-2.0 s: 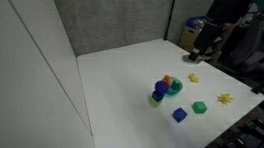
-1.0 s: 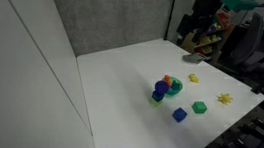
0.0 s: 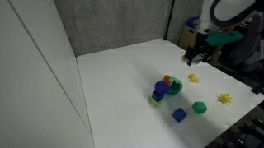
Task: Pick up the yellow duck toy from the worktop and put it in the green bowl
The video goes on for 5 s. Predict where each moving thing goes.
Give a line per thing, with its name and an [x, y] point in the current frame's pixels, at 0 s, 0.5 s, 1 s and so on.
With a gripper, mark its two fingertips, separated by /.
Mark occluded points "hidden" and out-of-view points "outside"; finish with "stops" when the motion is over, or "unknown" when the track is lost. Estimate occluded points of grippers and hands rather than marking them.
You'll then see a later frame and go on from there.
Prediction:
yellow duck toy: [194, 79] [194, 79] [194, 79] [194, 79] [194, 79] [194, 79] [194, 79] [194, 79] [192, 75] [190, 71] [188, 68]
gripper: [204, 62]/[190, 65] [204, 64]/[190, 67] [207, 57]/[193, 58] [208, 58]/[194, 57] [204, 66]/[192, 64] [201, 73]/[189, 71] [202, 76]/[190, 75] [201, 79]/[190, 77] [199, 80]/[188, 78] [194, 78]/[189, 78] [188, 70]/[184, 70]

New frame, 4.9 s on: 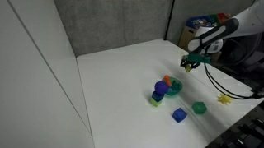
yellow duck toy: [188, 67] [184, 73] [180, 79] [179, 82] [177, 83] [174, 83] [171, 84] [169, 86] stops
gripper: [189, 71]/[185, 70] [183, 73]/[181, 73] [180, 83]/[178, 83] [179, 86]/[177, 86] [178, 86]/[176, 86] [174, 85]/[173, 85] [175, 80]/[167, 81] [178, 67]/[167, 67] [188, 58]/[176, 58] [212, 51]/[199, 52] [248, 33]/[231, 35]

